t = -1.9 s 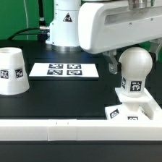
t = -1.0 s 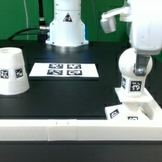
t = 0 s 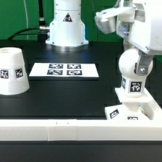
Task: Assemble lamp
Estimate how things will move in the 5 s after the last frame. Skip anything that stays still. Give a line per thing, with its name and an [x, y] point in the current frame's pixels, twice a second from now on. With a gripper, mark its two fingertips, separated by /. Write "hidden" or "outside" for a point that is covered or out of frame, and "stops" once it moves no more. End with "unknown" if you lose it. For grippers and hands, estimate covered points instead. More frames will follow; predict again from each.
white lamp bulb: [135, 71] [134, 71] [134, 71] [134, 70] [134, 70] [133, 69] [132, 69] [132, 69] [134, 70] stops
white lamp base: [130, 109] [129, 109] [129, 109] [130, 108] [129, 108] [128, 107] [124, 105] [126, 107] [129, 109] stops
gripper: [140, 72]/[130, 64] [131, 72]/[136, 64] [124, 70]/[142, 65] [121, 69]/[146, 65] [117, 68]/[149, 67] [119, 67]/[151, 70] [121, 66]/[149, 70] [120, 65]/[152, 71] [121, 54]/[159, 55] [117, 52]/[153, 52] [77, 47]/[109, 45]

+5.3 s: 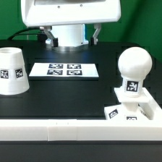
white conical lamp shade: [11, 71] [11, 71] [11, 71] [11, 71] [11, 71] [13, 72] [21, 71] [33, 68] [73, 55] [80, 47] [93, 34]
gripper: [57, 46]/[89, 44] [57, 46]/[88, 44] [25, 45]/[55, 43] [9, 43]/[38, 41] [14, 55]/[42, 53] [19, 58]/[42, 56] [29, 57]/[31, 57] [44, 56]/[46, 55] [88, 35]/[91, 34] [94, 28]/[96, 27] [108, 7]/[111, 7]

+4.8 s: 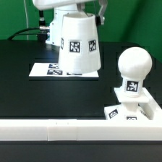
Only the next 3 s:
white lamp bulb: [134, 70] [134, 70] hidden hidden hidden hidden [121, 69]
white lamp base: [129, 109] [129, 109] [129, 109] [129, 108] [129, 107] [123, 107] [118, 106]
white conical lamp shade: [79, 44] [114, 20] [129, 22] [131, 43] [132, 64] [127, 69] [121, 73]
gripper: [94, 23]/[97, 22] outside outside [159, 31]/[161, 30] [150, 45]/[152, 45] [147, 45]/[151, 45] [131, 36]/outside

